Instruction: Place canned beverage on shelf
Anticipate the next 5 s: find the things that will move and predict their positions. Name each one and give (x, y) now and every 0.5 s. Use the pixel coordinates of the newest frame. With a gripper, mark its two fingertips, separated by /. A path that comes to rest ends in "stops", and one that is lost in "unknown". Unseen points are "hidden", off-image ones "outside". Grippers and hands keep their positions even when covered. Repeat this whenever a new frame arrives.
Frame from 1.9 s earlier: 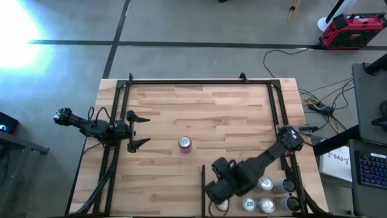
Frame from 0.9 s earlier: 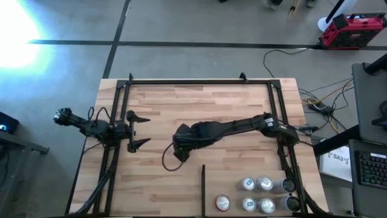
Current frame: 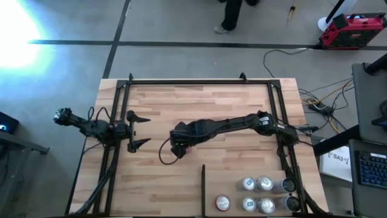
red beverage can: (185, 145) (185, 144) (190, 142) (200, 140) (206, 144) hidden (224, 174) (220, 180) stops
robot's right gripper: (179, 146)/(189, 135) (179, 148)/(189, 138) (182, 146)/(192, 139) (194, 140)/(205, 134) (210, 146)/(222, 141) (222, 167)/(233, 161) (217, 180)/(228, 173) (214, 186)/(225, 178) stops

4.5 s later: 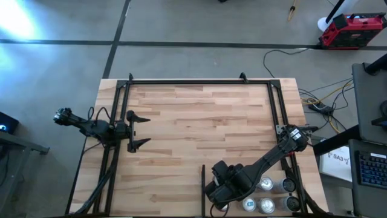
robot's right gripper: (213, 185)/(224, 178) (213, 185)/(225, 177) (218, 175)/(232, 165) (226, 152)/(235, 137) (241, 133)/(249, 120) (241, 127)/(251, 121) (239, 134)/(241, 120) (239, 139)/(238, 127) (240, 128)/(241, 117) (242, 118)/(245, 108) (243, 113)/(247, 104)

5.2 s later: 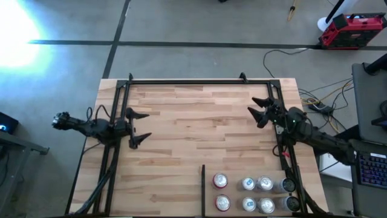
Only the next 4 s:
robot's left gripper: (149, 116)/(152, 133) (148, 109)/(153, 124) stops

